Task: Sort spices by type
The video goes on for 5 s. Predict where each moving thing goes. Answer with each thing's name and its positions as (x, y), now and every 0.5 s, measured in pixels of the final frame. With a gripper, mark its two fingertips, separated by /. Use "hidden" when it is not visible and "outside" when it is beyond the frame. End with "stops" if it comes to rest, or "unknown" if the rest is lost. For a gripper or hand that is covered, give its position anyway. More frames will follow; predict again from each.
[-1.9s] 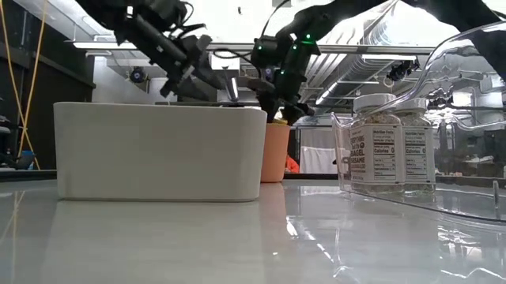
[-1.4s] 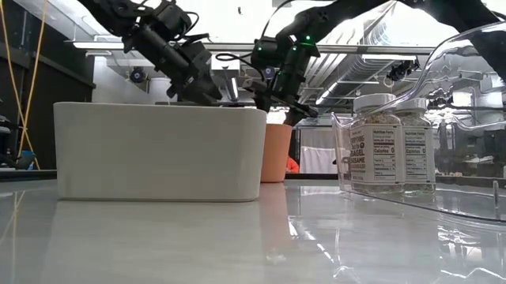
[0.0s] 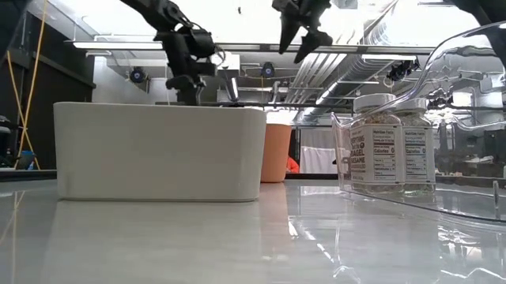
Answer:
robot's left gripper: (198, 118)/(197, 118) (195, 134)/(195, 134) (197, 133)/(197, 133) (195, 142)/(195, 142) (200, 142)/(200, 142) (208, 145)/(208, 145) (223, 143)/(223, 143) (229, 141)/(229, 141) (229, 142)/(229, 142) (239, 148)/(239, 148) (222, 139)/(222, 139)

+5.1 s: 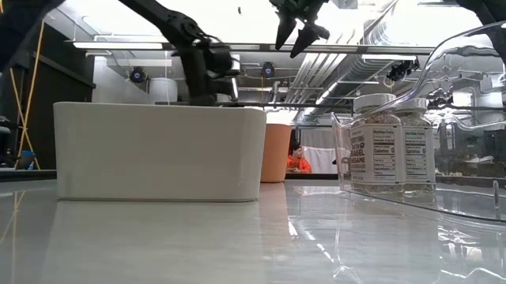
robot's left gripper: (209, 134)/(209, 134) (152, 116)/(152, 116) (135, 117)/(135, 117) (132, 113)/(132, 113) (113, 109)/(113, 109) (100, 117)/(100, 117) (97, 122)/(97, 122) (96, 126)/(96, 126) (100, 133)/(100, 133) (109, 134)/(109, 134) (115, 133)/(115, 133)

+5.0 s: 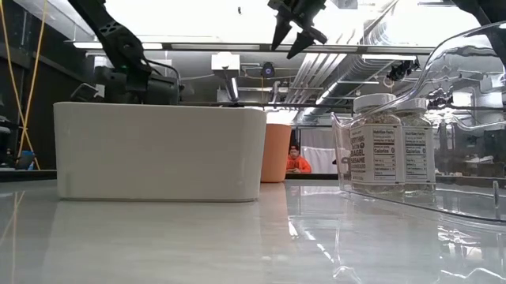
robot's left gripper: (115, 133)/(115, 133) (127, 133)/(127, 133) (145, 130)/(145, 130) (188, 125)/(188, 125) (197, 90)/(197, 90) (186, 80)/(186, 69) (183, 85)/(174, 70) (195, 121)/(185, 115) (188, 139)/(175, 136) (192, 143)/(184, 144) (203, 72)/(199, 68)
robot's right gripper: (272, 50)/(287, 58) (271, 48)/(285, 57) (271, 48)/(285, 57) (271, 48)/(285, 57) (270, 48)/(282, 56) (283, 48)/(295, 58) (315, 50)/(325, 57) (395, 78)/(411, 88) (396, 84)/(411, 95) stops

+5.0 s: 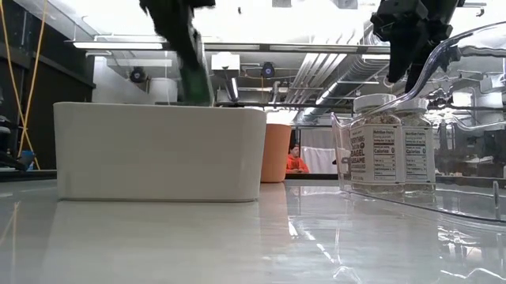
green-labelled spice jar: (195, 78) (144, 69) (128, 117) (125, 124) (122, 130) (120, 136) (119, 141) stops
robot's left gripper: (203, 72)/(199, 68) (161, 66)/(151, 58) (149, 109)/(140, 106) (144, 113)/(132, 111) (133, 132)/(117, 130) (140, 109)/(121, 102) (85, 66)/(52, 36) outside outside outside outside
robot's right gripper: (393, 85)/(408, 95) (389, 84)/(404, 94) (389, 84)/(403, 93) (389, 84)/(403, 93) (388, 84)/(402, 93) (387, 83)/(401, 93) (386, 83)/(400, 93) (382, 83)/(396, 92) stops

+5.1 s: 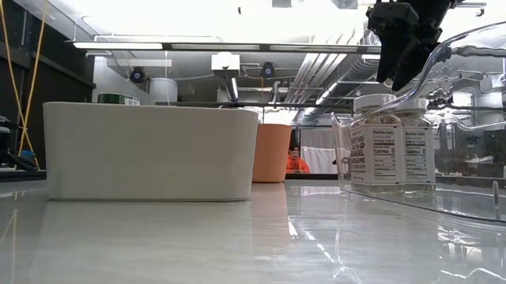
robot's left gripper: outside outside outside outside outside (6, 105)/outside outside outside outside outside outside

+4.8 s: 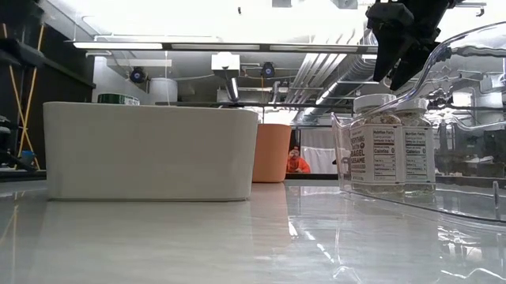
green-labelled spice jar: hidden (168, 34) (160, 90) (157, 127) (159, 142) (166, 142) stops
robot's left gripper: outside (167, 37)/(162, 24) (183, 107)/(179, 102) (159, 127)/(151, 123) (159, 130)/(145, 125) (189, 60)/(194, 52) (169, 58)/(170, 54) (193, 38)/(193, 38) (246, 100)/(246, 100) (221, 120)/(221, 120) (201, 127)/(201, 127)
robot's right gripper: (377, 83)/(392, 91) (377, 83)/(392, 91) (375, 82)/(392, 91) (375, 82)/(391, 90) (375, 82)/(391, 90) (383, 86)/(398, 92) (376, 88)/(392, 95) (358, 82)/(361, 84) (381, 94)/(382, 94) stops

